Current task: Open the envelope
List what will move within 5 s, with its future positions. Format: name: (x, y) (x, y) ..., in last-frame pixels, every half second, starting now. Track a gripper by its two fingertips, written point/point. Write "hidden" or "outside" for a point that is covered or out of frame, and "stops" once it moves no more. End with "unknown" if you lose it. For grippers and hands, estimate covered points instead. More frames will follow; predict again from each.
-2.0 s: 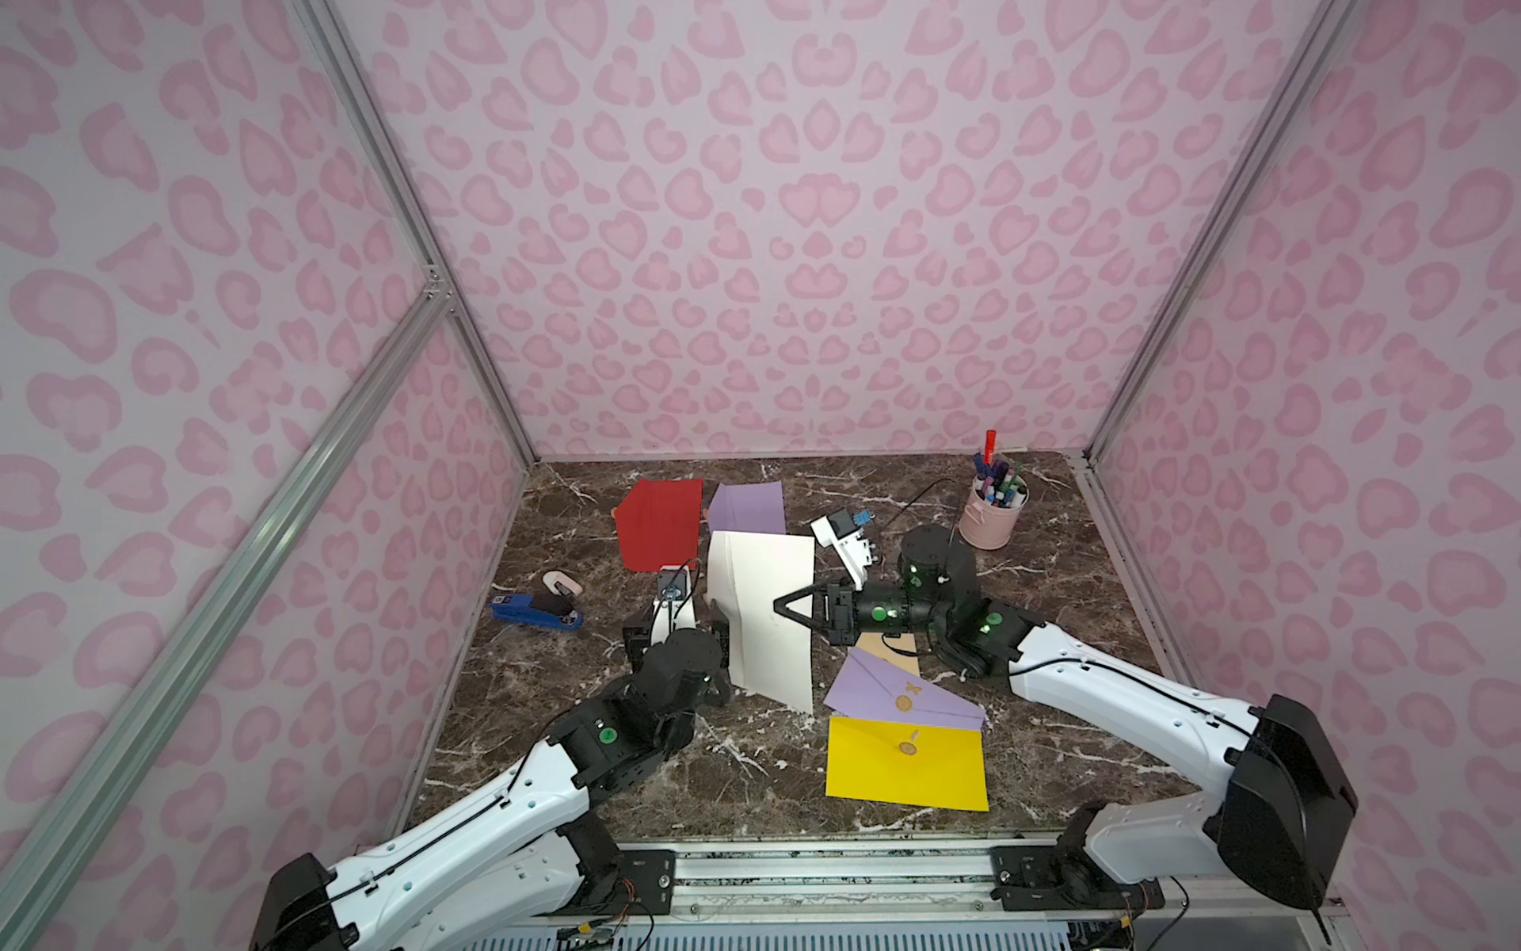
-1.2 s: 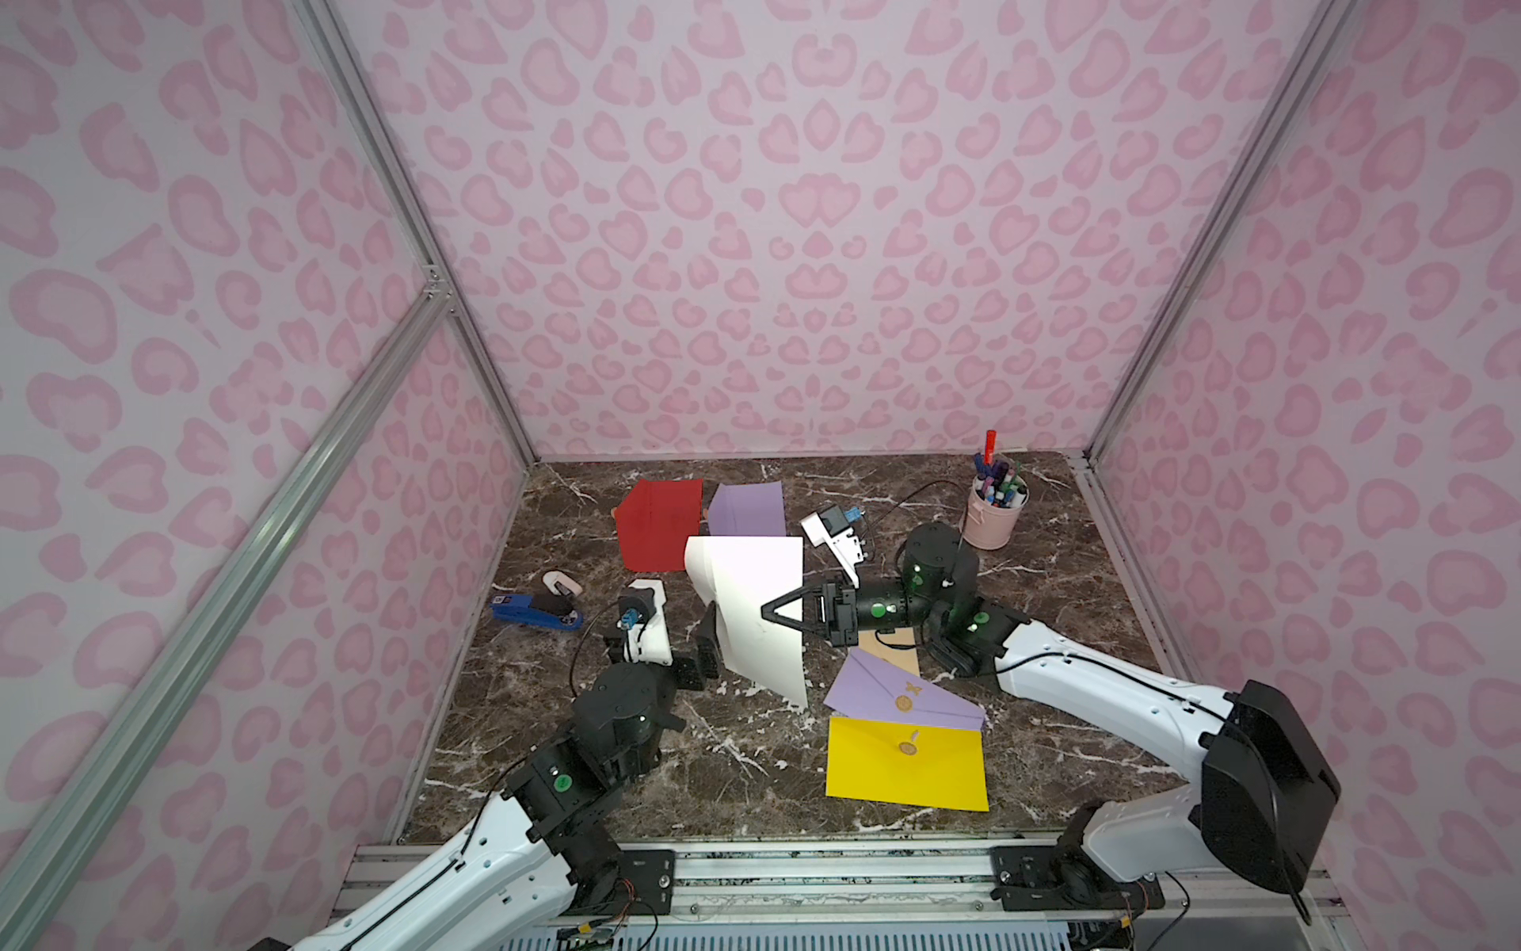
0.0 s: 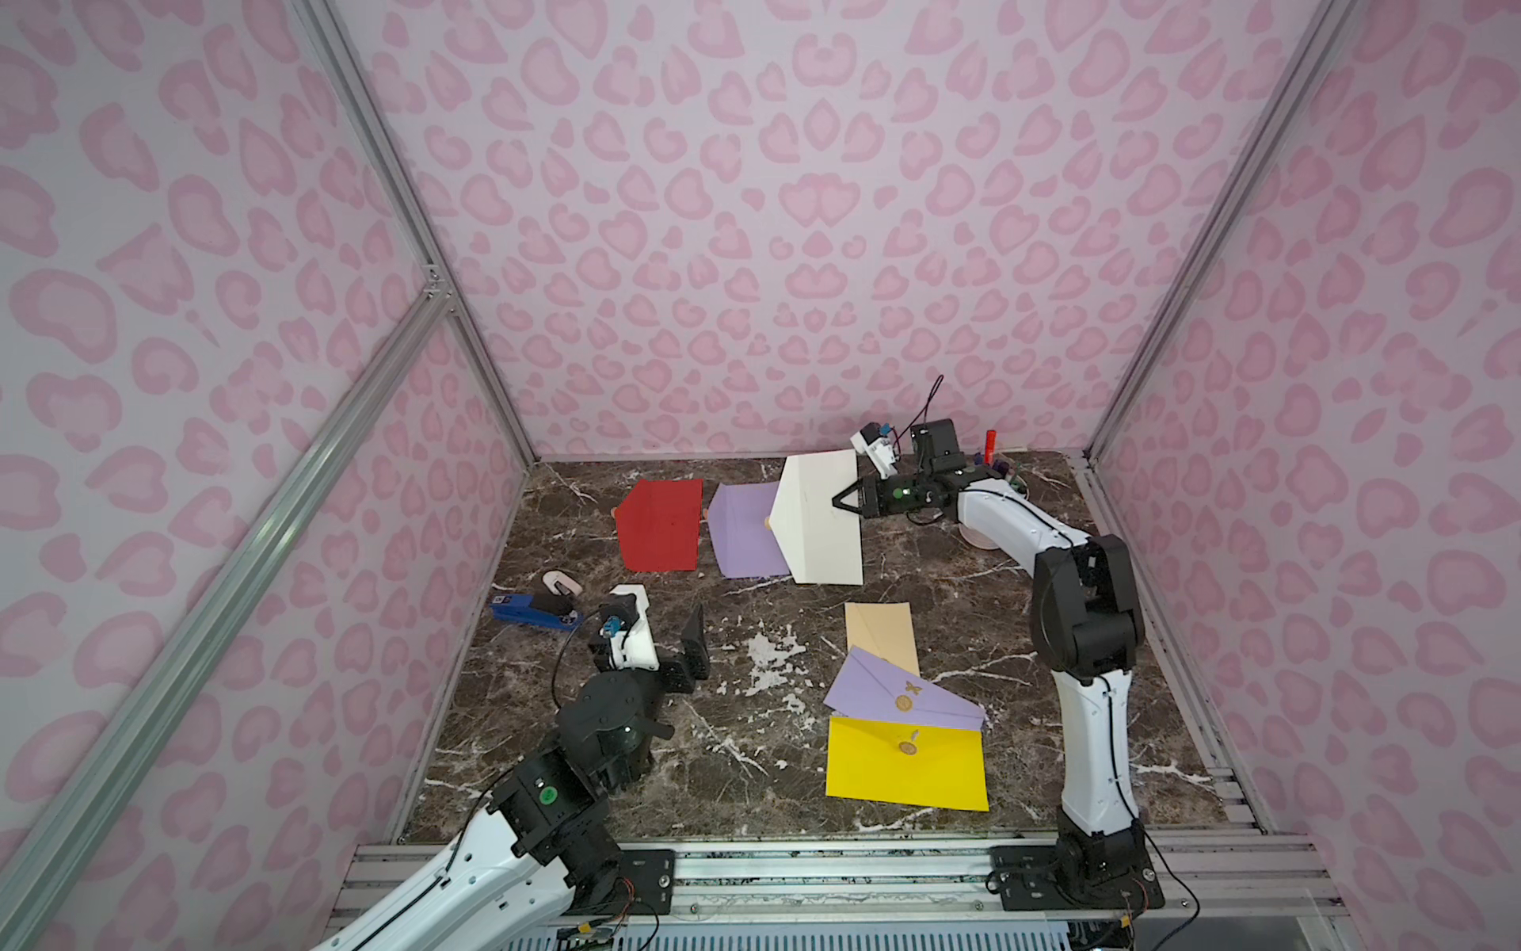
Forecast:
robot's left gripper: (641, 604)/(701, 606) (645, 608)/(705, 610) (647, 610)/(707, 613) (648, 609)/(708, 613) (656, 609)/(715, 614) (775, 618)/(793, 627) (845, 658)/(846, 659) (869, 684)/(870, 685) (878, 718)/(879, 719) (885, 745)/(886, 746) (887, 743)/(888, 744)
robot's right gripper: (833, 500)/(833, 500) (842, 505)/(842, 505) (845, 505)/(849, 505) (854, 498)/(865, 500) (855, 497)/(869, 497) (849, 576)/(849, 576) (884, 693)/(885, 693) (904, 744)/(905, 744) (896, 758)/(897, 758) (896, 759)/(896, 759) (901, 769)/(901, 769)

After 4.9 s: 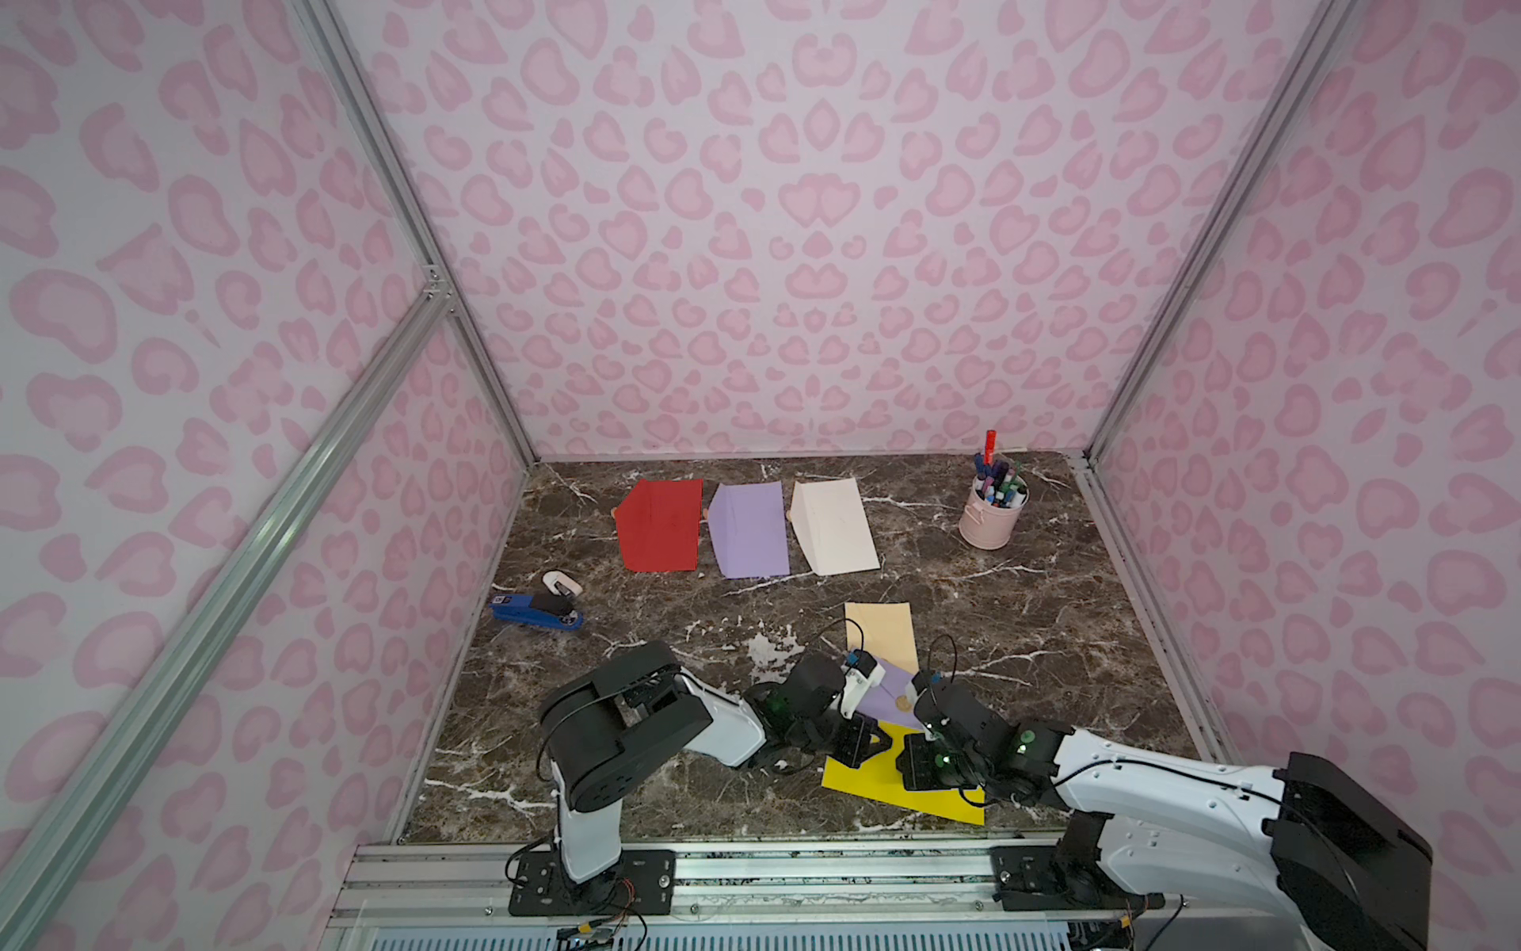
yellow envelope: (905, 770) (905, 770) (911, 769) (920, 762) (903, 751) (888, 741) (883, 739) (895, 745) stops
robot's left gripper: (887, 743)/(888, 744) (877, 739)/(878, 740) (869, 734)/(870, 734) (869, 733)/(870, 733) (863, 722)/(864, 723) (853, 721)/(854, 721) (857, 731)/(858, 732) (854, 730)/(855, 730) (860, 728)/(861, 728) stops
robot's right gripper: (900, 768)/(900, 768) (904, 772)/(904, 772) (907, 771)/(907, 771) (930, 769)/(930, 769) (915, 762)/(915, 762) (883, 750)/(883, 750) (880, 747)/(880, 747) (887, 749)/(887, 749) (888, 735)/(896, 734) (943, 768)/(947, 768) (960, 773)/(967, 778)

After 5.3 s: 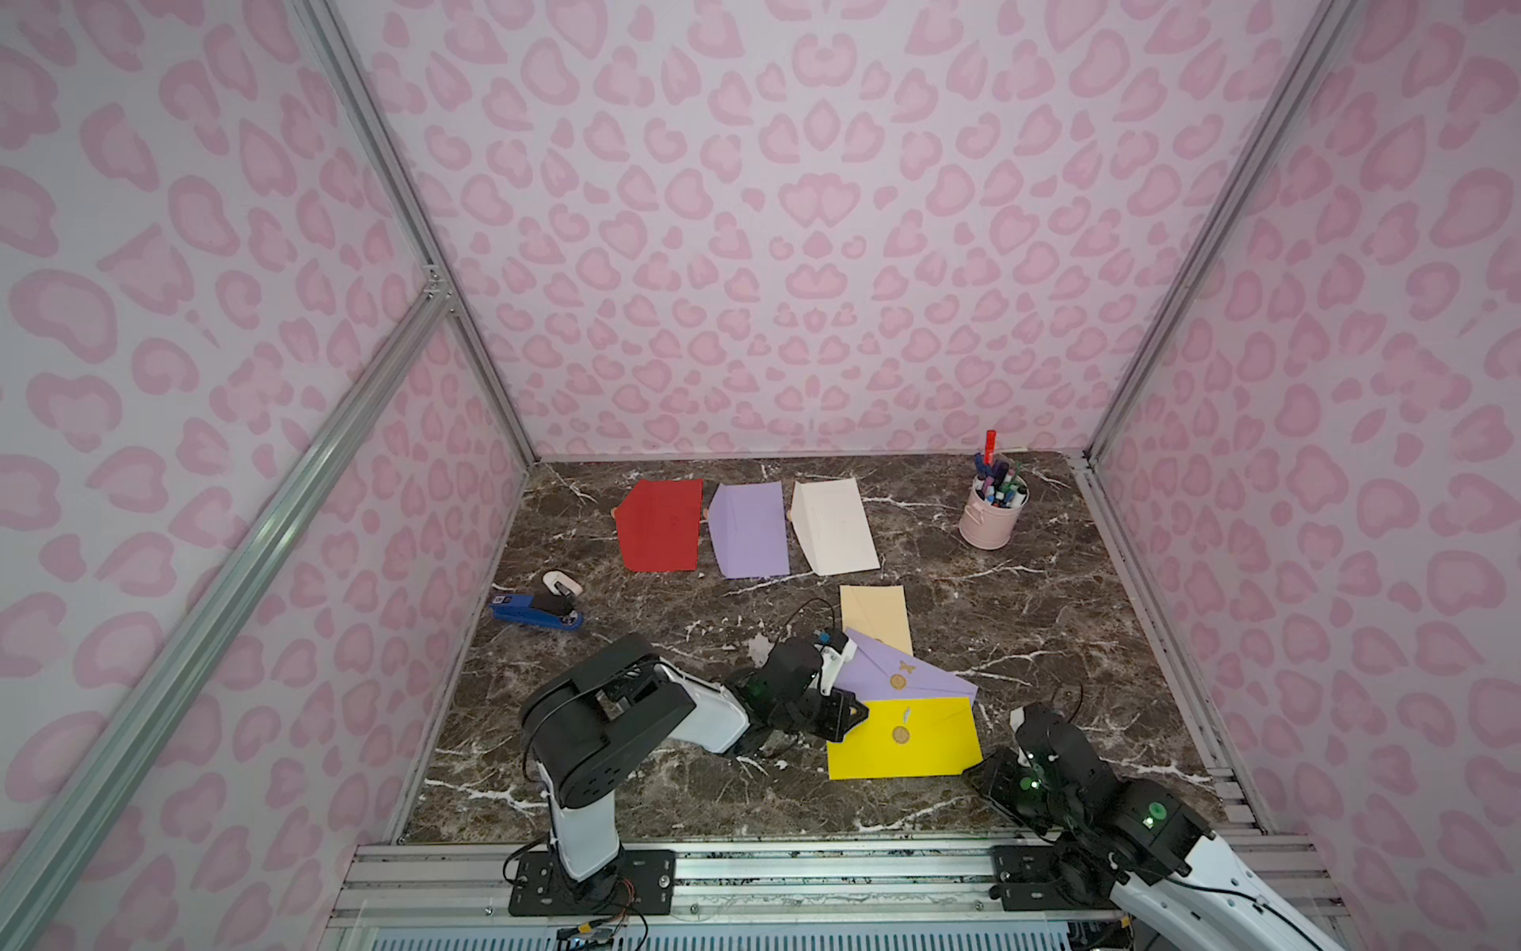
yellow envelope: (903, 737) (889, 739) (886, 736) (890, 730) (888, 708) (865, 689) (829, 674) (794, 658) (778, 652) (775, 653) (764, 642)
robot's left gripper: (862, 717)/(862, 717) (849, 719)/(850, 719) (846, 720)/(847, 720) (850, 720)/(851, 720) (842, 689)/(857, 695) (773, 629)/(809, 642) (733, 580)/(766, 599) (754, 595)/(760, 600) (768, 606)/(778, 619) (776, 613)/(780, 619) (763, 609)/(764, 610)
robot's right gripper: (964, 777)/(972, 783) (966, 771)/(976, 777) (953, 757)/(960, 762) (949, 742)/(949, 742) (949, 725)/(949, 725) (912, 639)/(912, 639) (844, 588)/(844, 588) (826, 624)/(826, 624) (831, 615)/(831, 615) (832, 614)/(832, 614) (826, 610)/(831, 593)

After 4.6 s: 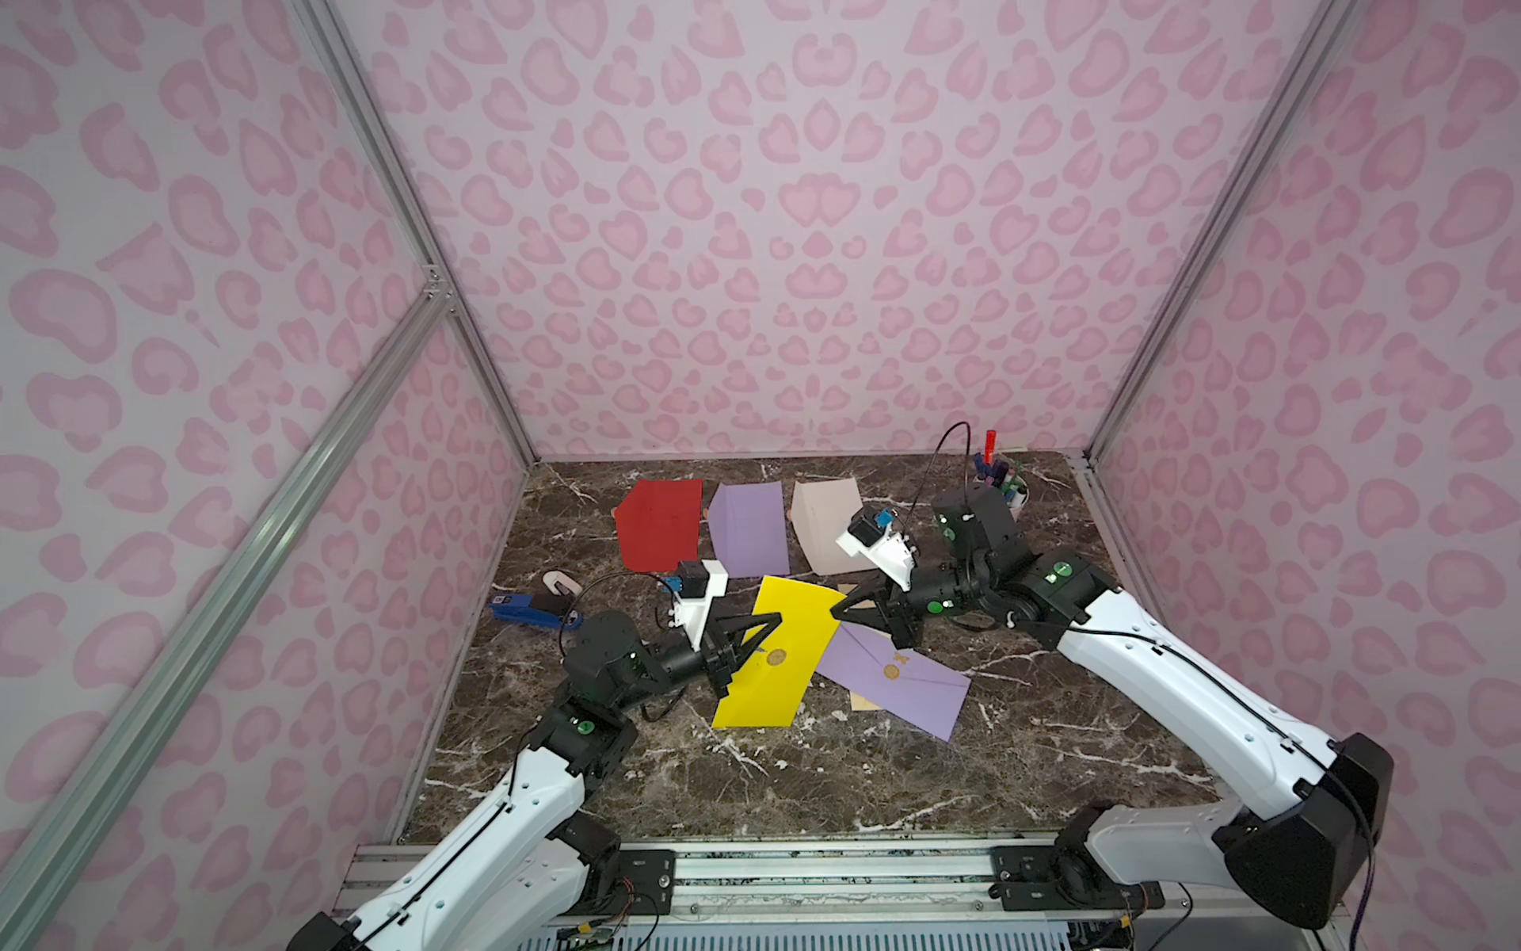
yellow envelope: (775, 654) (760, 637) (763, 618) (765, 604) (781, 574) (805, 571) (819, 585) (821, 586) (819, 584) (815, 587) (812, 594)
robot's left gripper: (780, 618)/(780, 619) (753, 601)/(754, 602) (746, 579)/(747, 580) (742, 566)/(752, 581) (685, 567)/(719, 575) (710, 587)/(749, 596) (730, 602)/(773, 617) (751, 610)/(791, 629) (766, 615)/(805, 638) (755, 611)/(795, 630) (748, 607)/(790, 625)
robot's right gripper: (832, 613)/(832, 613) (821, 602)/(826, 584) (782, 592)/(781, 583) (770, 594)/(770, 594) (785, 546)/(785, 546) (812, 541)/(812, 541) (828, 564)/(828, 564) (828, 560)/(828, 560) (823, 556)/(823, 556) (819, 562)/(819, 562) (815, 569)/(815, 569)

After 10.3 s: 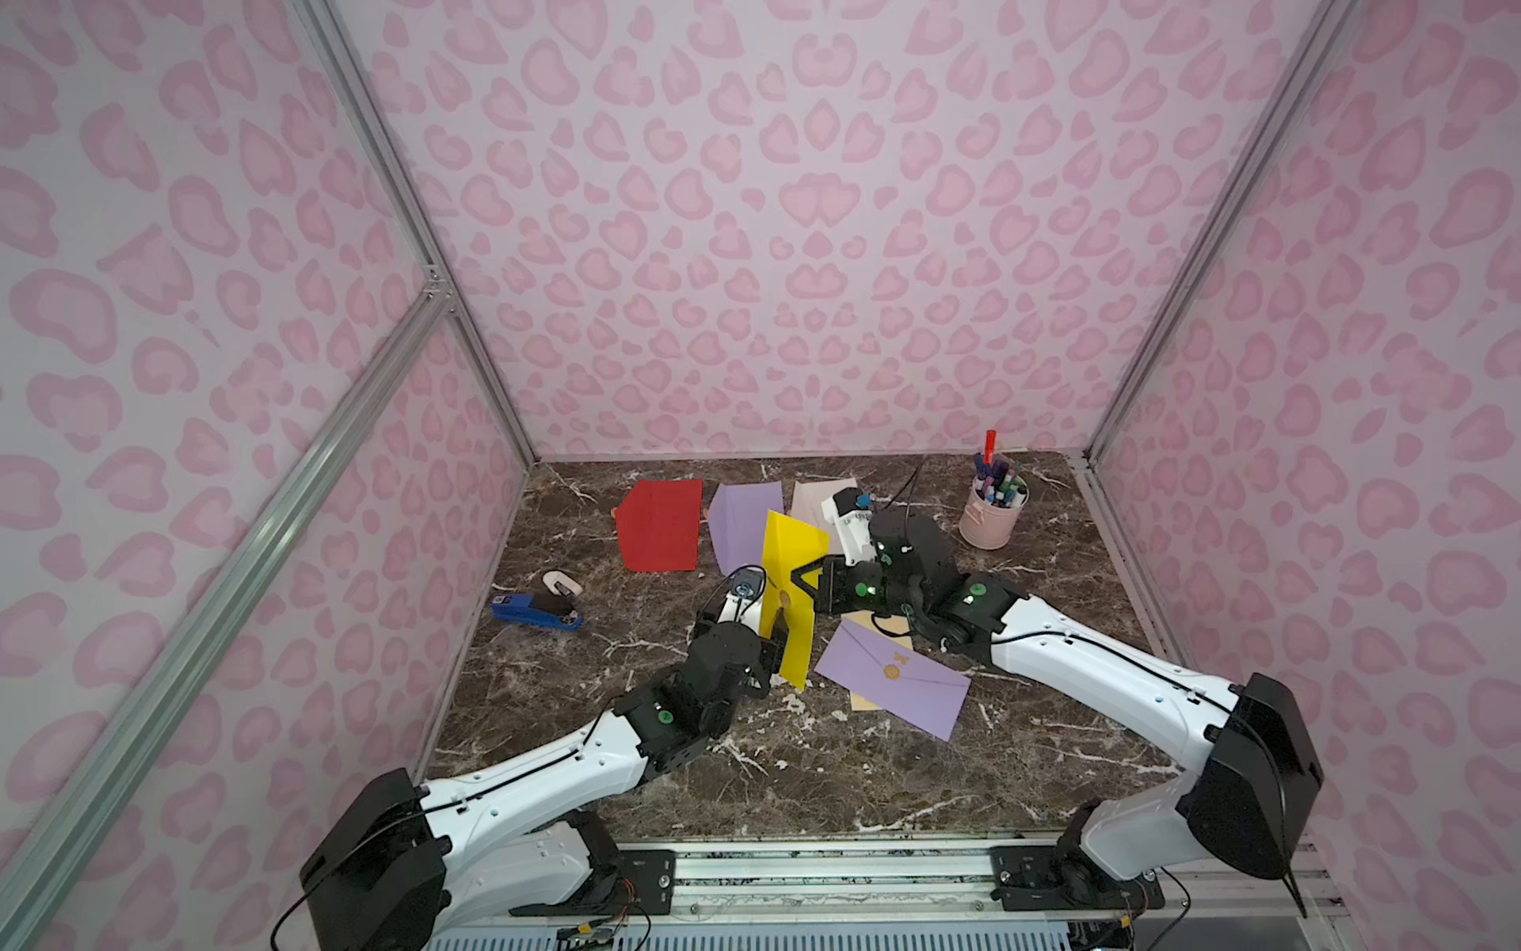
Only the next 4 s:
yellow envelope: (794, 599) (784, 606) (774, 613) (766, 621) (756, 625) (722, 606) (652, 623) (639, 655) (647, 659)
robot's left gripper: (732, 594)/(779, 609) (719, 593)/(769, 605) (702, 591)/(753, 599) (671, 592)/(725, 594) (648, 592)/(703, 591) (599, 574)/(658, 563) (609, 579)/(667, 570) stops
robot's right gripper: (792, 577)/(792, 577) (793, 578)/(793, 578) (791, 584)/(791, 584) (769, 610)/(769, 610) (772, 603)/(772, 603) (742, 581)/(742, 581) (666, 598)/(666, 598) (655, 627)/(657, 628) (654, 623)/(681, 626)

